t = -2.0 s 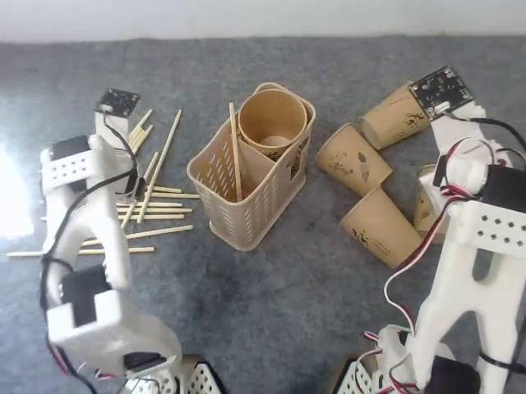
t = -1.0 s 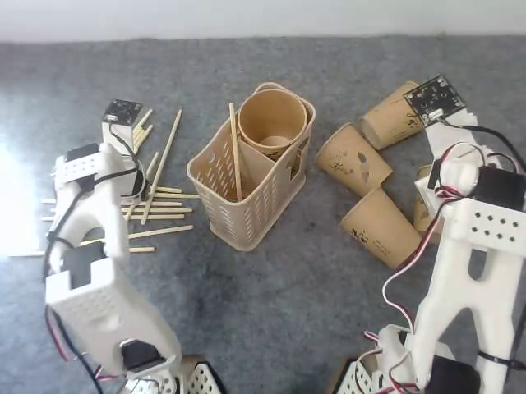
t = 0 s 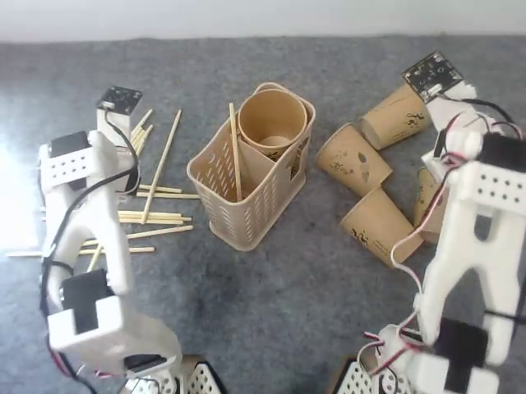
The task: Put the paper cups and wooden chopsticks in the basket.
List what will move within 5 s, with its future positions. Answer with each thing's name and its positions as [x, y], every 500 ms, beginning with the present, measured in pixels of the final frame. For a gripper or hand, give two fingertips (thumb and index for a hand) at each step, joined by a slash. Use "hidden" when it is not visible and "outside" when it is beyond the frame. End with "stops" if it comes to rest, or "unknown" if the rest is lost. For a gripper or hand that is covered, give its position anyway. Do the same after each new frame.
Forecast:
brown paper cup with leaf print: [436, 204] [438, 204] [438, 204] [435, 207] [453, 177] [468, 155] [470, 162] [471, 161] [461, 159] [447, 157] [433, 155]
wooden chopstick: [113, 212] [103, 181] [117, 222] [117, 219] [119, 222] [120, 225] [120, 223] [120, 223] [124, 222] [130, 221] [136, 219]
left gripper: [115, 197]/[122, 199] [102, 174]/[109, 176] [118, 209]/[124, 211] [117, 208]/[123, 209] [119, 211]/[125, 213] [120, 214]/[127, 216] [120, 213]/[126, 215] [119, 213]/[126, 215] [124, 212]/[130, 214] [129, 211]/[136, 212] [135, 209]/[141, 211]
right gripper: [444, 176]/[466, 158] [470, 168]/[487, 146] [460, 176]/[470, 148] [451, 181]/[460, 156] [469, 162]/[476, 140] [482, 149]/[489, 128] [485, 154]/[495, 132] [499, 156]/[513, 135] [498, 159]/[512, 138] [494, 162]/[508, 140] [490, 166]/[503, 143]

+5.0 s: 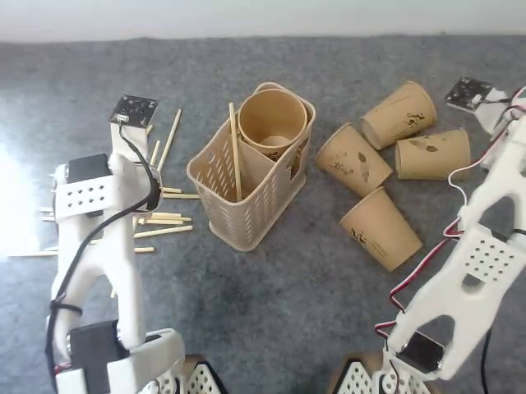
brown paper cup with leaf print: [433, 155] [426, 150] [423, 151] [423, 152] [420, 128] [419, 129] [420, 130] [421, 132] [423, 132] [427, 136] [423, 134]
brown printed paper cup: [399, 115] [393, 107] [395, 110] [395, 111] [372, 80] [352, 58] [345, 53] [352, 67] [359, 81] [367, 96] [367, 94]
wooden chopstick: [136, 219] [141, 224] [145, 228] [146, 230] [146, 230] [146, 230] [147, 229] [149, 228] [152, 226] [155, 227] [156, 227]
left gripper: [135, 209]/[141, 211] [140, 214]/[147, 216] [143, 218]/[150, 220] [144, 220]/[151, 221] [145, 220]/[151, 222] [145, 220]/[151, 222] [145, 220]/[152, 222] [147, 219]/[154, 221] [151, 217]/[157, 219] stops
right gripper: [490, 166]/[503, 143] [466, 158]/[492, 148] [467, 143]/[496, 136] [444, 151]/[473, 145] [431, 160]/[456, 148] [449, 134]/[476, 121] [427, 100]/[451, 86] [381, 79]/[400, 62] [367, 87]/[384, 69] [367, 103]/[385, 84] [400, 91]/[422, 74]
hand on the right: outside outside outside outside outside outside outside [442, 325]/[417, 331] [443, 367]/[428, 370] outside outside

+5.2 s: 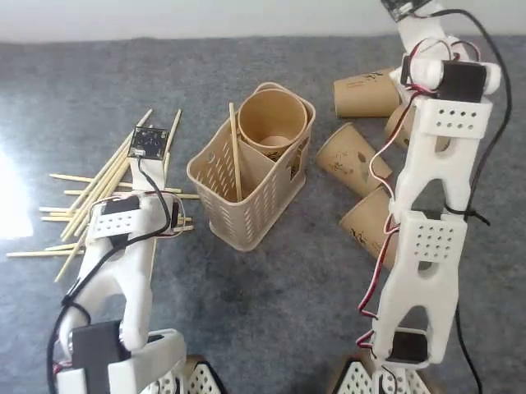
brown paper cup with leaf print: [422, 134] [422, 134] [422, 134] [422, 134] [422, 135] [422, 134] [422, 134] hidden [471, 116] [469, 91] [427, 76]
brown printed paper cup: [367, 94] [367, 94] [367, 94] [367, 94] [367, 94] [367, 94] [361, 83] [350, 64] [349, 61] [351, 64] [352, 65]
right gripper: [413, 85]/[437, 71] [470, 111]/[498, 113] [461, 143]/[488, 150] [455, 151]/[480, 161] [445, 146]/[470, 158] [437, 142]/[460, 154] [436, 146]/[451, 155] [447, 144]/[454, 148] [466, 128]/[473, 132] [478, 105]/[485, 105] [449, 90]/[455, 85]

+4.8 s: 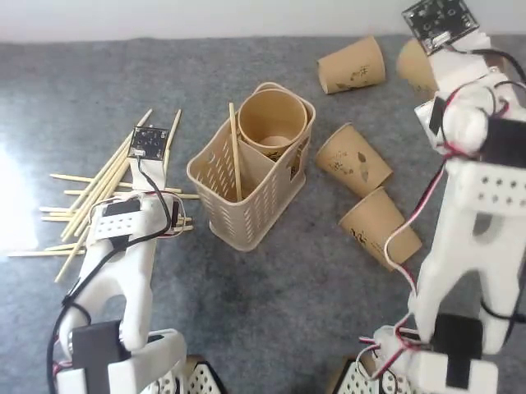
brown paper cup with leaf print: [452, 72] [390, 81] [328, 91] [286, 97] [277, 106] [271, 119] stops
wooden chopstick: [158, 225] [158, 225] [158, 225] [158, 225] [158, 225] [161, 203] [169, 149] [166, 83] [208, 89] [229, 150] [230, 149]
left gripper: [155, 218]/[162, 219] [155, 218]/[162, 219] [155, 218]/[162, 219] [155, 218]/[162, 219] [155, 218]/[162, 219] [158, 199]/[165, 199] [164, 152]/[173, 150] [164, 90]/[176, 87] [204, 85]/[219, 83] [221, 110]/[261, 117] [105, 140]/[146, 137]
right gripper: [473, 89]/[480, 84] [413, 93]/[418, 88] [352, 97]/[355, 91] [311, 98]/[312, 91] [311, 91]/[317, 61] [344, 105]/[359, 51] [394, 161]/[420, 128] [430, 207]/[462, 192] [428, 218]/[458, 206] [427, 221]/[457, 209] [419, 224]/[450, 212]

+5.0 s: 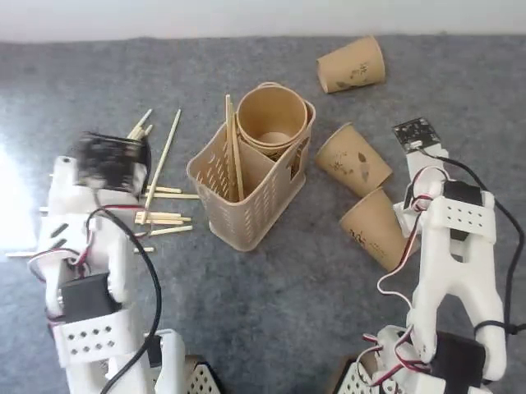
brown paper cup with lettering: [379, 229] [373, 230] [371, 230] [370, 230] [370, 230] [369, 230] [367, 230] [365, 231] [362, 231] stops
wooden chopstick: [161, 167] [161, 167] [161, 167] [160, 167] [155, 165] [158, 149] [167, 125] [176, 101] [191, 90] [210, 86] [226, 141]
left gripper: [105, 140]/[146, 137] [103, 163]/[146, 160] [122, 164]/[160, 167] [139, 164]/[167, 170] [147, 163]/[161, 168] [155, 150]/[163, 153] [164, 132]/[174, 132] [174, 113]/[185, 110] [189, 99]/[199, 97] [207, 89]/[217, 88] [202, 88]/[238, 91]
right gripper: [419, 224]/[450, 212] [414, 228]/[444, 216] [411, 230]/[442, 217] [411, 230]/[441, 218] [411, 230]/[441, 218] [409, 231]/[439, 220] [405, 234]/[436, 224] [402, 237]/[433, 227] [399, 238]/[430, 228] stops

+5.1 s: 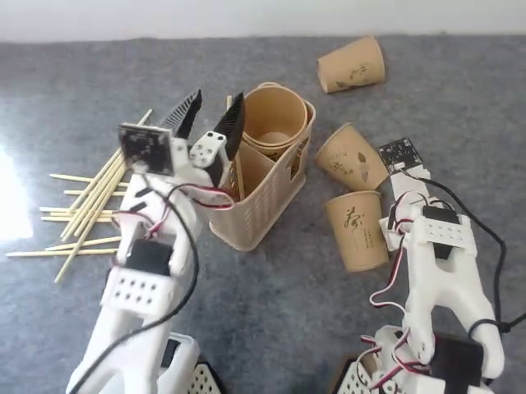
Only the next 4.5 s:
brown printed paper cup: [352, 65] [352, 65] [352, 65] [352, 65] [353, 65] [366, 69] [374, 88] [377, 105] [378, 112] [378, 112]
left gripper: [200, 89]/[242, 92] [107, 153]/[150, 148] [115, 212]/[155, 209] [124, 213]/[163, 210] [130, 213]/[168, 211] stops
right gripper: [395, 236]/[427, 227] [438, 168]/[470, 160] [391, 76]/[417, 59] [353, 45]/[368, 36] [335, 40]/[343, 36] [364, 56]/[372, 53] [403, 66]/[412, 61] [426, 82]/[435, 79] [423, 100]/[440, 99] [398, 100]/[424, 98]
hand on the right: outside outside [440, 376]/[459, 341] [378, 341]/[396, 314] [357, 323]/[376, 305] [398, 348]/[416, 328] outside outside outside outside

